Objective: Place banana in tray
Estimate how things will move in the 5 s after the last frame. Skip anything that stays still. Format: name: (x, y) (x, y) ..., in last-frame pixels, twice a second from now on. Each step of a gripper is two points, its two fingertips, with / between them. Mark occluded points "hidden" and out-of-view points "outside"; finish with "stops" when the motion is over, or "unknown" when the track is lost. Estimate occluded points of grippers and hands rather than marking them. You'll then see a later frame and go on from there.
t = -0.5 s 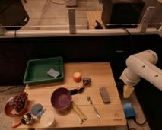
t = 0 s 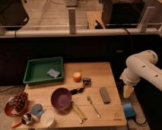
robot's right gripper: (125, 95)/(121, 77) (125, 95)/(121, 77) (125, 95)/(121, 77) (123, 98)/(116, 80) (120, 100)/(110, 83) (117, 102)/(105, 85) (112, 103)/(99, 87) (106, 105)/(92, 90) (99, 107)/(84, 92) (94, 109)/(80, 95) (91, 110)/(76, 96)

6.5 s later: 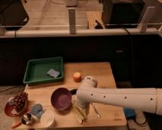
pale yellow banana: (79, 113) (79, 113) (79, 113) (79, 113) (79, 113) (79, 113) (79, 114) (79, 114) (79, 114) (79, 114) (78, 110)
robot's right gripper: (85, 114)/(71, 100) (85, 114)/(71, 101) (85, 113)/(68, 108) (84, 113)/(68, 112) (78, 114)/(73, 114) (81, 115)/(71, 114) (82, 115)/(70, 114) (83, 116)/(69, 115) (81, 116)/(71, 115) (77, 115)/(75, 115) (78, 112)/(77, 112)

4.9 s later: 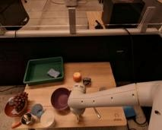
pale yellow banana: (78, 112) (78, 100) (72, 92) (67, 84) (61, 76) (59, 74) (56, 73) (54, 72) (52, 72) (50, 71) (48, 70)
robot's right gripper: (77, 113)/(76, 113) (79, 101)/(78, 101) (73, 84)/(72, 84) (66, 76)/(65, 76) (63, 76)/(59, 76) (58, 75)/(54, 75) (52, 74)/(51, 74) (49, 73)/(47, 73) (46, 72)/(45, 72) (45, 72)/(43, 71) (45, 71)/(43, 71)

